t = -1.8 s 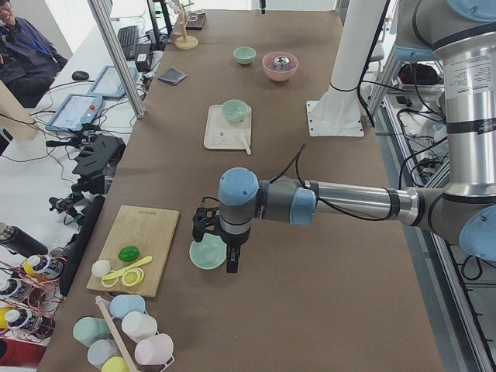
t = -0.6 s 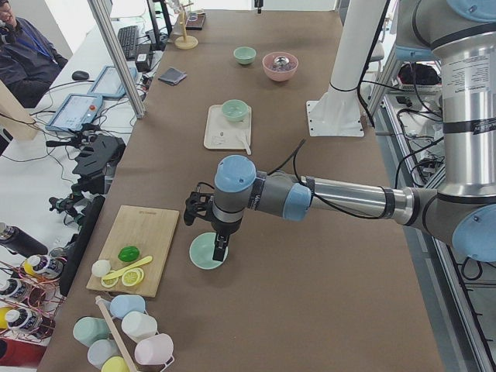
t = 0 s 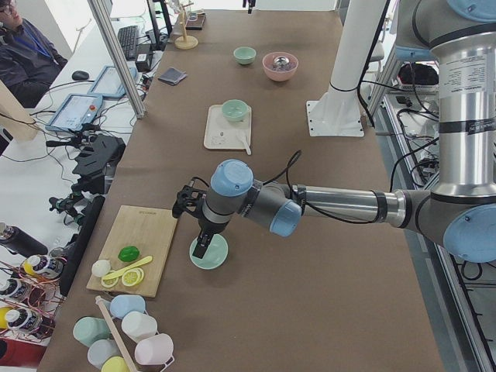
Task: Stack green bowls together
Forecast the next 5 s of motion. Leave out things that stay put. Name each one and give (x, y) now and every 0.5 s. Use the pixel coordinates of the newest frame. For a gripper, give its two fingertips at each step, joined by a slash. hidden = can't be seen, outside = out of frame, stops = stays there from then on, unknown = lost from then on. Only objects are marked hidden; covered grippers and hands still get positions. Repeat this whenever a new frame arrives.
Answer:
green bowl: (208, 251) (208, 251) (208, 251) (208, 251) (208, 251) (208, 251) (208, 251) hidden hidden hidden (233, 102)
robot's left gripper: (198, 253)/(209, 227) (194, 266)/(204, 241) (194, 280)/(203, 255) (198, 283)/(207, 260) (201, 281)/(207, 265) (204, 276)/(208, 266) (205, 274)/(208, 265) (200, 243)/(200, 242) (206, 184)/(206, 183) (222, 133)/(222, 133) (234, 112)/(234, 112)
robot's right gripper: (250, 15)/(245, 10) (243, 25)/(240, 19) (240, 31)/(238, 23) stops

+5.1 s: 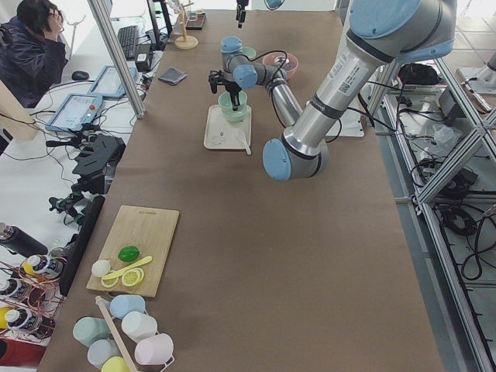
robot's left gripper: (236, 111)/(236, 111) (240, 112)/(240, 111) (238, 112)/(238, 112) (237, 114)/(237, 114) (237, 115)/(237, 114) (236, 116)/(236, 116) (235, 117)/(235, 116) (233, 119)/(232, 110) (228, 120)/(226, 105) (209, 153)/(215, 136) (211, 206)/(218, 185)
robot's right gripper: (240, 30)/(238, 23) (240, 30)/(238, 23) (240, 30)/(238, 23) (240, 30)/(238, 23) (240, 30)/(238, 23) (240, 30)/(238, 23) (240, 30)/(238, 23) (240, 30)/(238, 23) (240, 31)/(238, 24) (241, 36)/(240, 28) (244, 45)/(244, 38)

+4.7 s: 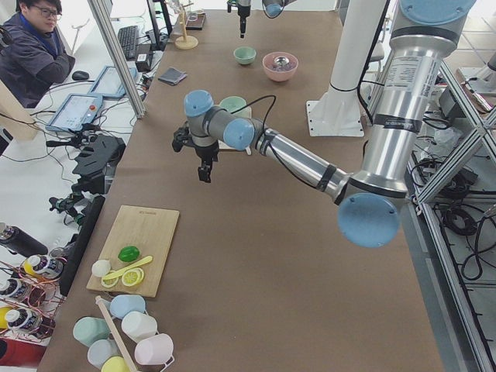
green bowl: (245, 55) (245, 55) (245, 55) (245, 56) (244, 58) (236, 60) (235, 71) (234, 82) (234, 91) (234, 94) (234, 97)
robot's left gripper: (208, 181)/(215, 162) (212, 212)/(220, 190) (213, 216)/(221, 194) (213, 216)/(221, 194) (214, 217)/(222, 195) (214, 218)/(222, 196) (214, 219)/(222, 197) (216, 222)/(224, 199) (219, 225)/(227, 202) (222, 229)/(230, 206) (224, 231)/(232, 208)
robot's right gripper: (243, 40)/(242, 32) (244, 48)/(245, 41) (246, 54)/(246, 50) (246, 55)/(247, 52) (245, 54)/(245, 53) (236, 58)/(236, 58) (231, 70)/(231, 70) (235, 79)/(235, 79) (237, 89)/(237, 89) (239, 94)/(239, 93) (239, 95)/(239, 95)

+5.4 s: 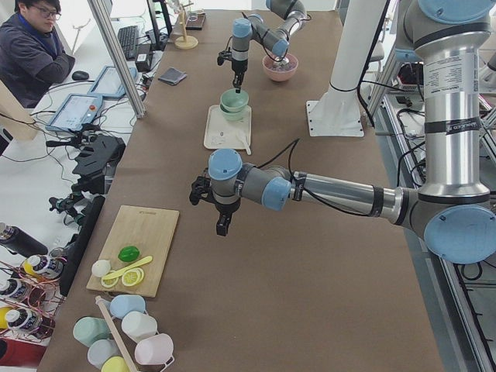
robot's left gripper: (225, 232)/(233, 209) (225, 232)/(233, 209) (225, 232)/(233, 209) (225, 232)/(233, 209) (225, 232)/(233, 209) (225, 232)/(233, 209) (225, 232)/(233, 209) (225, 232)/(233, 209) (225, 232)/(233, 209) (230, 243)/(236, 219) (239, 261)/(242, 235)
robot's right gripper: (238, 95)/(238, 94) (236, 94)/(236, 94) (235, 95)/(235, 94) (235, 96)/(235, 96) (236, 97)/(236, 96) (236, 97)/(236, 97) (236, 98)/(236, 98) (235, 100)/(235, 100) (232, 100)/(235, 94) (224, 84)/(227, 76) (225, 51)/(225, 42)

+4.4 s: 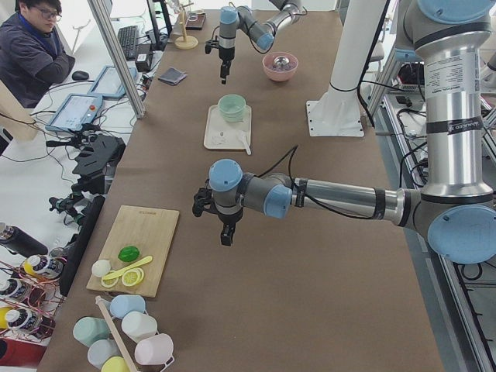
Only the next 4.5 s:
robot's left gripper: (229, 240)/(236, 217) (238, 259)/(242, 234) (242, 281)/(246, 252) (250, 297)/(252, 266) (252, 294)/(252, 263) (244, 277)/(246, 246) stops
robot's right gripper: (225, 87)/(228, 78) (224, 55)/(225, 46) (238, 25)/(237, 17) (255, 10)/(252, 2) (264, 8)/(262, 1) stops

